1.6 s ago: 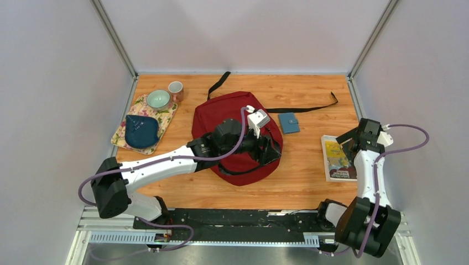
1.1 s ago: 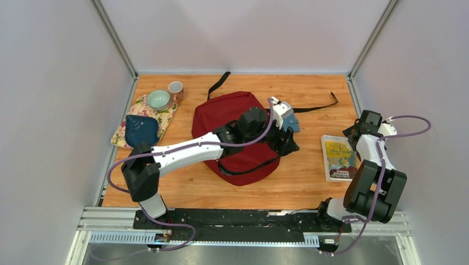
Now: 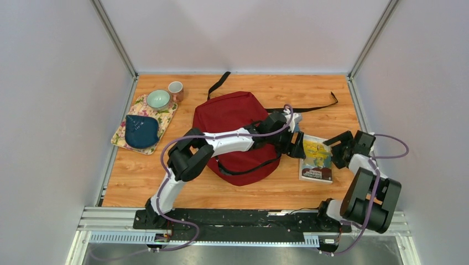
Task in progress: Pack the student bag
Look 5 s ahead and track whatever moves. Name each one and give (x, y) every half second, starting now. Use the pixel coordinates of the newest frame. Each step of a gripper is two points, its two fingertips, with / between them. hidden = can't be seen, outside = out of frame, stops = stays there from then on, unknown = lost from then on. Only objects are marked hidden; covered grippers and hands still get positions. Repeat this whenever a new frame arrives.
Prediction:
yellow illustrated book: (316, 159) (313, 160) (311, 161) (295, 150) (269, 132) (250, 118) (249, 116) (253, 119) (259, 120) (287, 128) (308, 130)
left gripper: (305, 157)/(292, 156) (303, 159)/(294, 158) (301, 162)/(296, 161) (287, 155)/(283, 155) (264, 142)/(261, 144) (249, 131)/(245, 135) (249, 128)/(244, 133) (253, 130)/(249, 134) (259, 130)/(251, 136) (264, 146)/(250, 152) (272, 155)/(256, 165)
right gripper: (325, 142)/(334, 163) (321, 146)/(331, 165) (317, 149)/(327, 168) (306, 148)/(316, 164) (291, 143)/(301, 156) (276, 141)/(287, 152) (264, 139)/(277, 151) (260, 132)/(270, 142) (263, 133)/(271, 140) (286, 140)/(291, 147) (302, 143)/(307, 150)

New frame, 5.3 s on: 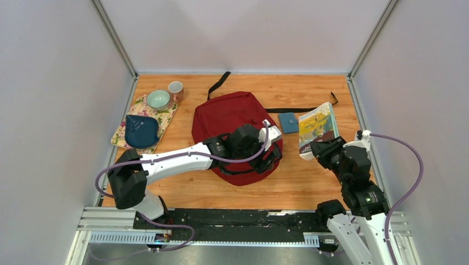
yellow illustrated book: (319, 130) (316, 132) (312, 136) (303, 143) (287, 151) (267, 153) (255, 149) (252, 143) (248, 141) hidden hidden
left gripper: (279, 158)/(261, 172) (274, 158)/(262, 168) (259, 150)/(255, 153) (246, 133)/(243, 136) (243, 130)/(240, 134) (243, 130)/(240, 134) (244, 130)/(240, 134) (245, 130)/(241, 134) (247, 130)/(243, 134) stops
right gripper: (311, 143)/(315, 152) (308, 145)/(313, 153) (306, 148)/(310, 156) (300, 156)/(305, 161) (290, 162)/(295, 166) (274, 160)/(279, 163) (260, 154)/(265, 157) (253, 147)/(258, 151) (247, 143)/(252, 149) stops

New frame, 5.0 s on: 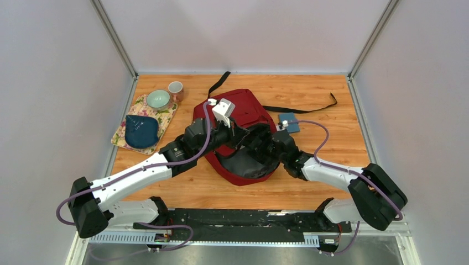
left gripper: (249, 132)/(246, 135) (248, 132)/(245, 135) (249, 132)/(246, 135) (250, 134)/(247, 137) (252, 140)/(249, 143) (258, 149)/(254, 152) (263, 159)/(259, 162) (264, 165)/(259, 168) (260, 166)/(252, 172) (256, 165)/(242, 177) (221, 144)/(220, 166)
right gripper: (245, 141)/(250, 150) (247, 135)/(254, 147) (247, 135)/(251, 142) (268, 141)/(275, 152) (279, 152)/(280, 159) (282, 153)/(283, 158) (284, 154)/(286, 158) (283, 155)/(285, 159) (282, 155)/(285, 160) (281, 154)/(286, 162) (273, 147)/(277, 157)

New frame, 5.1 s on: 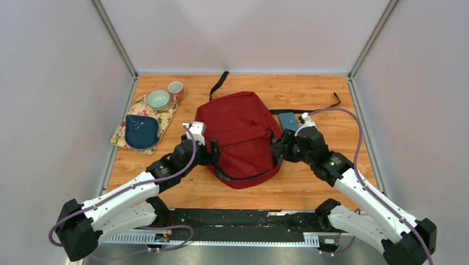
left gripper: (215, 141)/(217, 165) (199, 130)/(213, 150) (195, 128)/(213, 145) (193, 126)/(212, 142) (192, 124)/(210, 139) (196, 134)/(206, 145) (202, 148)/(202, 152) (207, 156)/(205, 158) (209, 157)/(207, 159) stops
right gripper: (272, 146)/(276, 157) (247, 158)/(260, 164) (244, 159)/(257, 164) (243, 160)/(255, 165) (242, 162)/(254, 166) (234, 162)/(245, 166) (224, 162)/(234, 165) (222, 161)/(231, 164) (223, 164)/(231, 167) stops

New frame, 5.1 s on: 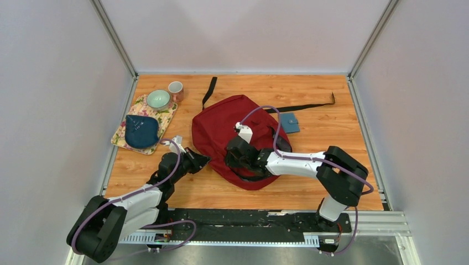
red backpack: (242, 143) (242, 142) (245, 145) (248, 151) stops
left gripper: (211, 158)/(209, 160) (211, 159)/(209, 161) (216, 162)/(214, 165) (217, 163)/(214, 166) (217, 162)/(215, 165) (218, 158)/(212, 163) (199, 155)/(219, 170) (217, 165)/(222, 173) (226, 169)/(224, 171) (224, 163)/(221, 167) (197, 150)/(221, 164)
right gripper: (226, 163)/(231, 166) (228, 161)/(231, 165) (235, 163)/(238, 167) (234, 170)/(238, 172) (235, 175)/(238, 177) (239, 178)/(242, 180) (238, 177)/(242, 179) (240, 179)/(243, 181) (246, 183)/(249, 186) (253, 185)/(257, 188) (256, 181)/(259, 184)

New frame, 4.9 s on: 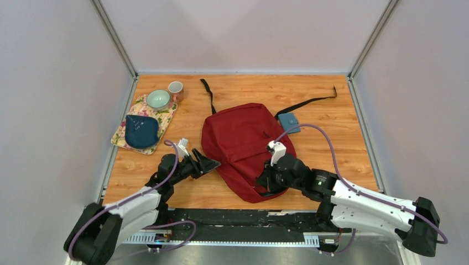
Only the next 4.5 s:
left gripper: (196, 149)/(220, 164) (203, 152)/(226, 168) (209, 154)/(233, 171) (214, 161)/(222, 170) (200, 155)/(213, 163) (185, 150)/(211, 162) (189, 153)/(216, 167) (201, 158)/(222, 173) (207, 165)/(217, 174) (212, 172)/(212, 176)
right gripper: (256, 181)/(259, 184) (254, 179)/(258, 182) (252, 178)/(256, 181) (250, 181)/(254, 184) (247, 186)/(250, 189) (244, 184)/(248, 187) (243, 180)/(246, 183) (244, 181)/(248, 184) (248, 182)/(252, 185) (252, 183)/(255, 186)

